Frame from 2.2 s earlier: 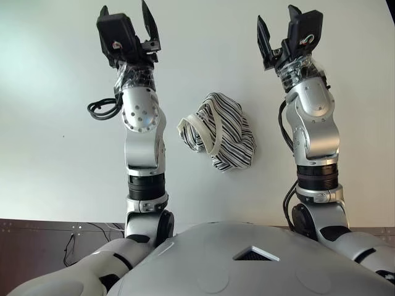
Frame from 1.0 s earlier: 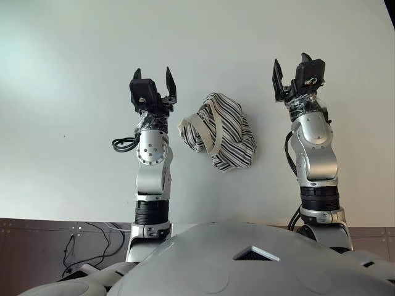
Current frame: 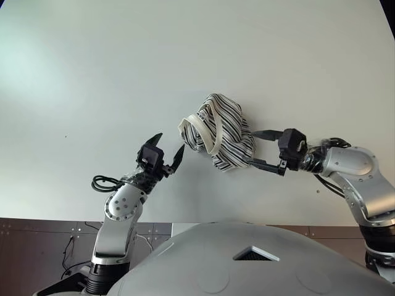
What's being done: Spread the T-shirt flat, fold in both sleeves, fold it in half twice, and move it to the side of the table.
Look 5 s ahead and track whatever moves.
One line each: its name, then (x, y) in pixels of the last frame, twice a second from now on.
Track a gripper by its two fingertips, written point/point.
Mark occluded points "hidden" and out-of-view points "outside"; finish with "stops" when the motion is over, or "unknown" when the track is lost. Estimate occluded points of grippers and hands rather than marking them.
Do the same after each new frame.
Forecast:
black and white striped T-shirt: (221, 131) (220, 131) (222, 116) (226, 111) (225, 117) (218, 123) (212, 129) (210, 130) (211, 126) (212, 120) (212, 117)
left gripper: (162, 133)/(185, 144) (172, 136)/(192, 147) (190, 117)/(204, 124) (211, 127)/(215, 129) (213, 135)/(215, 141) (189, 131)/(195, 141) (166, 127)/(174, 141) (152, 138)/(161, 152) (152, 150)/(162, 162) (165, 146)/(176, 158) (166, 140)/(177, 151)
right gripper: (243, 159)/(251, 134) (242, 165)/(250, 143) (243, 138)/(253, 116) (261, 105)/(280, 90) (272, 92)/(296, 86) (257, 124)/(276, 113) (241, 156)/(256, 139) (242, 158)/(254, 138) (249, 144)/(260, 122) (251, 133)/(260, 111) (251, 128)/(259, 105)

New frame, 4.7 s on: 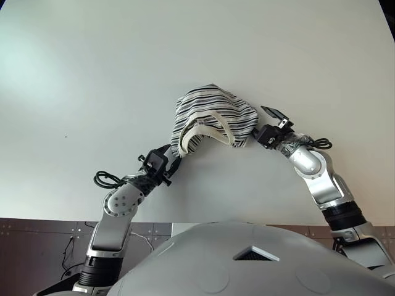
black and white striped T-shirt: (212, 118) (211, 116) (209, 115) (206, 116) (214, 122) (209, 138) (219, 92) (226, 40) (231, 6) (229, 26) (226, 106)
left gripper: (171, 144)/(182, 156) (163, 136)/(173, 148) (156, 131)/(164, 141) (162, 131)/(164, 134) (194, 125)/(196, 129) (174, 166)/(176, 171) (161, 95)/(162, 99) (152, 52)/(154, 55) outside (148, 0)/(152, 0) (169, 118)/(170, 121)
right gripper: (252, 129)/(260, 106) (250, 128)/(258, 104) (248, 127)/(256, 102) (247, 124)/(258, 100) (256, 126)/(267, 96) (261, 123)/(264, 98) (281, 57)/(284, 45) (293, 18)/(295, 14) outside (302, 0)/(305, 0) (292, 125)/(293, 120)

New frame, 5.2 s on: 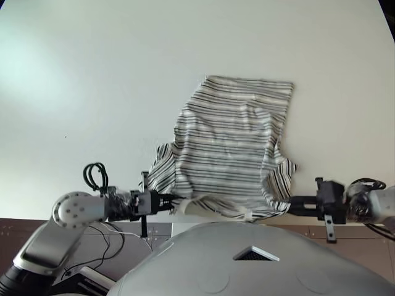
black and white striped T-shirt: (226, 152) (220, 164) (216, 165) (217, 163) (222, 158) (238, 160) (241, 161) (239, 160) (237, 157) (236, 153) (226, 145)
left gripper: (183, 197)/(183, 202) (174, 212)/(174, 228) (164, 194)/(169, 216) (149, 147)/(159, 173) (157, 133)/(168, 157) (148, 112)/(164, 137) (171, 124)/(180, 149) (189, 107)/(194, 134) (163, 70)/(174, 98) (162, 71)/(178, 100) (174, 85)/(184, 112)
right gripper: (285, 208)/(285, 200) (296, 225)/(296, 207) (275, 210)/(276, 179) (281, 181)/(290, 155) (273, 153)/(280, 126) (253, 147)/(261, 115) (234, 150)/(240, 120) (224, 153)/(228, 126) (221, 150)/(224, 124) (242, 126)/(251, 97) (257, 112)/(269, 85)

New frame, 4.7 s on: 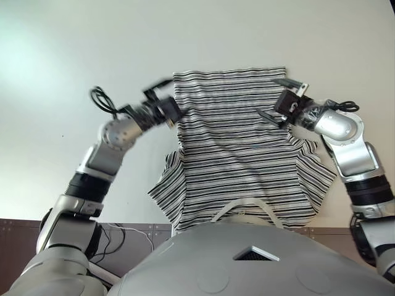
black and white striped T-shirt: (237, 152) (219, 139) (213, 128) (215, 124) (222, 128) (222, 128) (223, 128) (223, 127) (227, 127) stops
left gripper: (173, 80)/(189, 109) (175, 89)/(181, 113) (156, 66)/(170, 92) (127, 85)/(146, 109) (115, 134)/(127, 154) (138, 134)/(139, 153) (140, 140)/(141, 149) (144, 137)/(145, 140) (173, 143)/(174, 146) (184, 142)/(190, 153) (162, 125)/(175, 139)
right gripper: (256, 110)/(270, 80) (258, 114)/(268, 88) (271, 141)/(279, 114) (284, 161)/(293, 134) (285, 148)/(301, 121) (270, 119)/(293, 91) (266, 118)/(287, 91) (267, 118)/(289, 91) (270, 119)/(291, 93) (296, 135)/(316, 111) (307, 165)/(315, 139)

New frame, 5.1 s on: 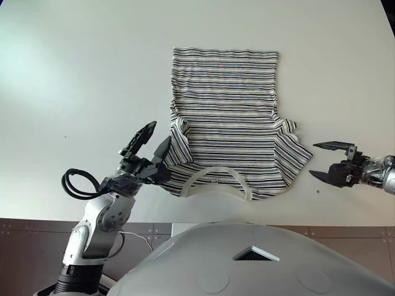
black and white striped T-shirt: (227, 126) (227, 126) (226, 126) (225, 126) (223, 126) (221, 126) (220, 126) (220, 126) (220, 127) (221, 130) (225, 142)
left gripper: (157, 121)/(171, 136) (143, 115)/(165, 131) (129, 109)/(159, 126) (120, 106)/(155, 124) (129, 113)/(159, 131) (113, 117)/(144, 137) (124, 131)/(142, 156) (165, 157)/(160, 182) (168, 172)/(165, 184) (172, 186)/(171, 189) (173, 199)/(172, 204)
right gripper: (309, 171)/(313, 145) (307, 165)/(309, 147) (305, 159)/(306, 149) (299, 153)/(299, 149) (276, 145)/(276, 142) (277, 138)/(285, 125) (276, 158)/(283, 137) (269, 193)/(264, 172) (268, 190)/(263, 177) (270, 186)/(269, 183) (285, 193)/(285, 187)

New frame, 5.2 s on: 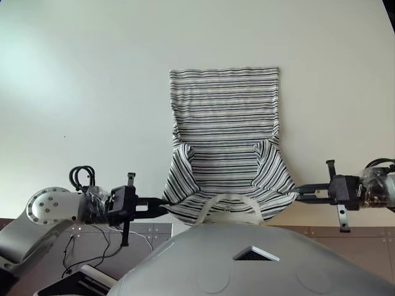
black and white striped T-shirt: (226, 148) (223, 117) (225, 105) (225, 90) (221, 86) (218, 92) (210, 108) (201, 126) (195, 135) (196, 139) (213, 144)
left gripper: (170, 203)/(169, 209) (160, 99)/(162, 102) (169, 86)/(170, 89) (173, 77)/(175, 80) (148, 67)/(162, 65) (122, 67)/(148, 70) (120, 77)/(148, 85) (123, 90)/(151, 102) (123, 96)/(151, 108) (121, 99)/(149, 111) (116, 110)/(146, 128)
right gripper: (294, 197)/(294, 190) (284, 92)/(283, 87) (270, 75)/(271, 72) (252, 69)/(254, 65) (275, 41)/(294, 38) (267, 96)/(273, 82) (256, 131)/(259, 116) (244, 160)/(246, 147) (233, 160)/(236, 147) (232, 146)/(237, 131) (259, 149)/(268, 134)

